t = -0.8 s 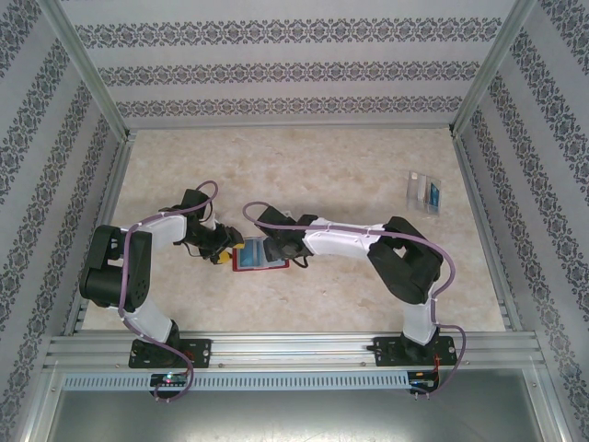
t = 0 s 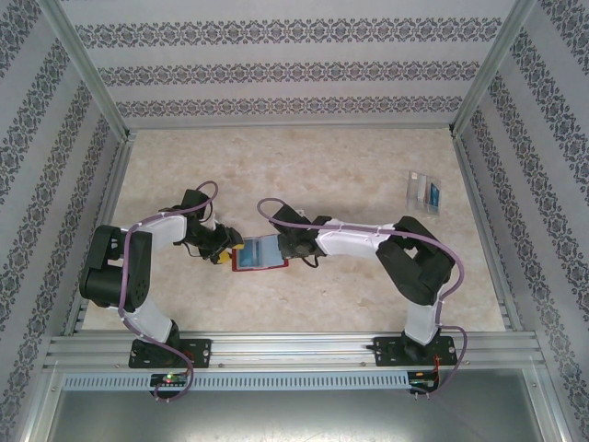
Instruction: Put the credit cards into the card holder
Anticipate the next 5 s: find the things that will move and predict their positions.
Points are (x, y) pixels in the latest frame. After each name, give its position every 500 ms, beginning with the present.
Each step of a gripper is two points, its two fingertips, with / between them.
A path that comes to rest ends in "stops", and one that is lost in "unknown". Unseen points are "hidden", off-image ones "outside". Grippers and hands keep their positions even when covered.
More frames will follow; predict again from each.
robot's left gripper: (232, 256)/(243, 247) (239, 246)/(248, 238) (256, 244)/(265, 236) (258, 244)/(266, 239) (262, 245)/(272, 241) (263, 248)/(268, 246) (265, 247)/(267, 246) (266, 247)/(266, 247) (266, 245)/(267, 245) (262, 242)/(262, 242) (256, 248)/(256, 248)
robot's right gripper: (289, 247)/(293, 247) (279, 248)/(281, 248) (273, 250)/(280, 251) (277, 244)/(288, 246) (278, 237)/(289, 240) (278, 236)/(289, 238) (276, 250)/(285, 251) (267, 260)/(277, 262) (262, 261)/(264, 262) stops

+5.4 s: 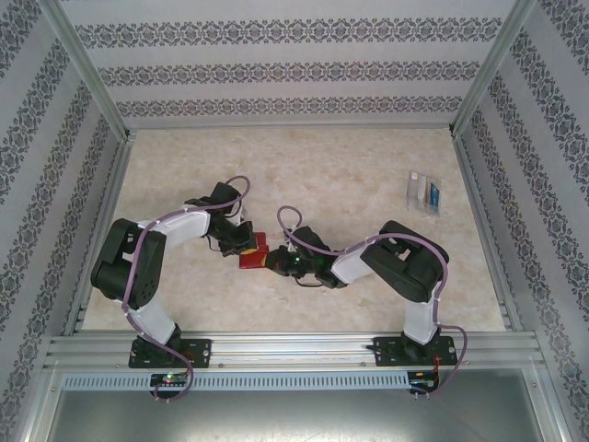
robot's left gripper: (255, 250)/(255, 250) (254, 250)/(255, 250) (255, 251)/(255, 250) (254, 251)/(254, 251) (254, 251)/(254, 250) (249, 243)/(251, 242) (208, 217)/(223, 209) (165, 223)/(200, 221) (174, 217)/(206, 219) (174, 212)/(205, 212) (175, 210)/(206, 211)
robot's right gripper: (265, 262)/(265, 262) (265, 259)/(268, 261) (261, 240)/(261, 240) (259, 247)/(260, 247) (259, 247)/(260, 247) (261, 246)/(262, 246) (273, 217)/(292, 216) (364, 200)/(402, 200) (386, 223)/(420, 224) (382, 210)/(413, 210) (381, 200)/(413, 200)

